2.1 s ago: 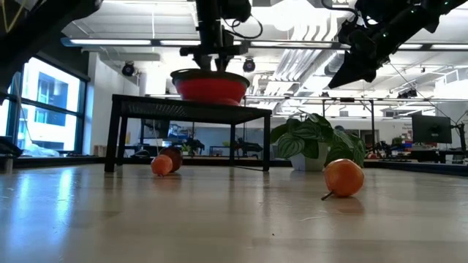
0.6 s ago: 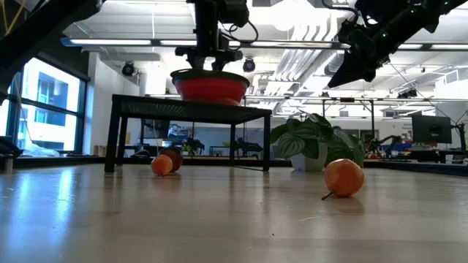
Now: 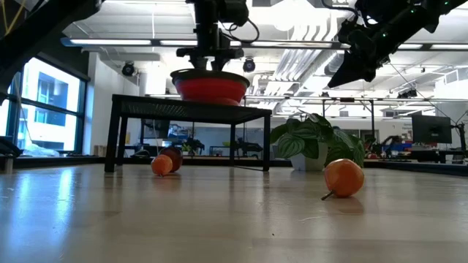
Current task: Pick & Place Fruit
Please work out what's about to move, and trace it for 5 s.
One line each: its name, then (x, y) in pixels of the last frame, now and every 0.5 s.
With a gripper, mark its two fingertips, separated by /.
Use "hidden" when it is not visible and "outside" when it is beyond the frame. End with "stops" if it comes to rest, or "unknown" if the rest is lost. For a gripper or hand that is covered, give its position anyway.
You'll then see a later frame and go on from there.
robot's left gripper: (206, 84)/(216, 85) (219, 75)/(225, 74) (227, 61)/(234, 59) (231, 49)/(238, 45) (240, 26)/(247, 19) (227, 33)/(236, 25) (178, 94)/(188, 94) (154, 126)/(168, 128) (160, 141)/(176, 142) (158, 140)/(174, 141) (154, 139)/(174, 141)
robot's right gripper: (329, 86)/(329, 86) (328, 86)/(328, 86) (327, 95)/(327, 95) (326, 99)/(326, 99) (325, 93)/(325, 93) (325, 88)/(325, 88) (322, 85)/(322, 85) stops

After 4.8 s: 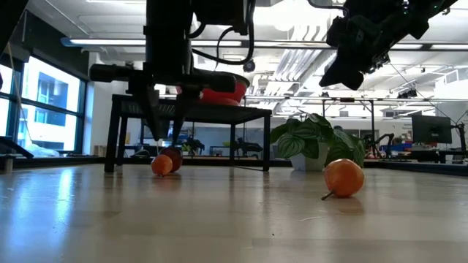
robot's left gripper: (158, 140)/(173, 141) (151, 138)/(188, 140) (154, 139)/(194, 141) (138, 153)/(177, 157) (147, 153)/(182, 158) (146, 167)/(181, 170) (147, 167)/(181, 171) (147, 168)/(182, 171) (150, 169)/(185, 172) (148, 176)/(184, 179) (149, 179)/(183, 182)

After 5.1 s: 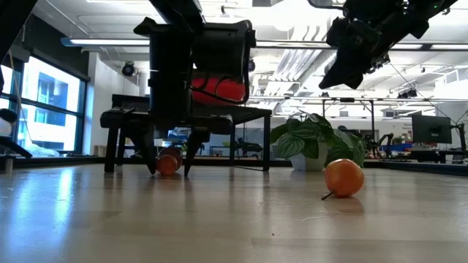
small orange fruit: (167, 165) (173, 166) (173, 166) (192, 158) (235, 118) (279, 42) (265, 27) (245, 51) (233, 65) hidden hidden
robot's left gripper: (151, 179)/(182, 182) (157, 180)/(179, 182) (158, 181)/(180, 182) (177, 166)/(198, 167) (227, 127)/(243, 124) (273, 53)/(287, 45) (262, 33)/(273, 27) (234, 56)/(244, 54) (231, 75)/(241, 75) (228, 82)/(238, 82) (227, 82)/(238, 82)

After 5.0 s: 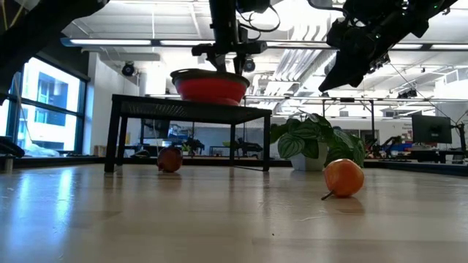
robot's left gripper: (227, 82)/(238, 82) (228, 75)/(244, 74) (238, 63)/(247, 61) (247, 59)/(251, 58) (265, 37)/(266, 37) (260, 31)/(260, 31) (260, 42)/(260, 42) (195, 49)/(195, 49) (186, 82)/(186, 82) (160, 140)/(160, 140) (170, 169)/(170, 169)

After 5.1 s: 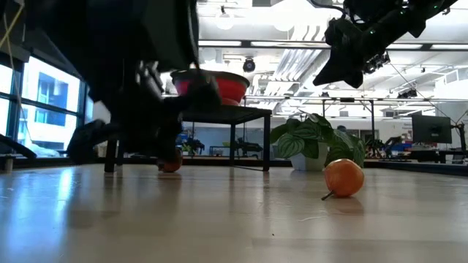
robot's left gripper: (176, 165)/(176, 165) (207, 138)/(207, 138) (198, 167)/(198, 167) (204, 146)/(204, 146) (187, 131)/(187, 131) (172, 155)/(172, 155) (176, 153)/(207, 148) (178, 156)/(225, 146) (177, 159)/(222, 151) (179, 165)/(224, 156) (177, 167)/(223, 160)
robot's right gripper: (314, 84)/(314, 84) (314, 84)/(314, 84) (314, 85)/(314, 85) (329, 73)/(329, 73) (349, 47)/(349, 47) (342, 36)/(342, 36) (339, 42)/(339, 42) (334, 52)/(334, 52) (334, 51)/(334, 51) (337, 44)/(337, 44) (337, 45)/(337, 45)

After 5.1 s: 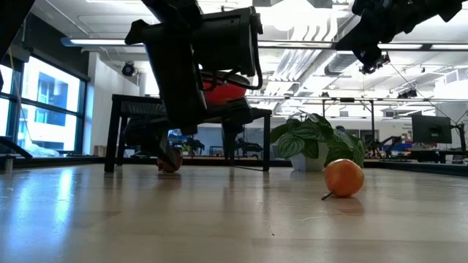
robot's left gripper: (179, 168)/(225, 159) (193, 169)/(239, 157) (206, 144)/(250, 131) (184, 139)/(230, 131) (163, 138)/(212, 133) (145, 135)/(193, 139) (153, 151)/(200, 155) (155, 152)/(201, 156) (157, 153)/(204, 156) (157, 152)/(202, 156) (148, 149)/(191, 157)
robot's right gripper: (336, 47)/(336, 47) (335, 48)/(335, 48) (339, 52)/(339, 53) (340, 54)/(340, 54) (337, 57)/(337, 57) (331, 68)/(331, 68) stops

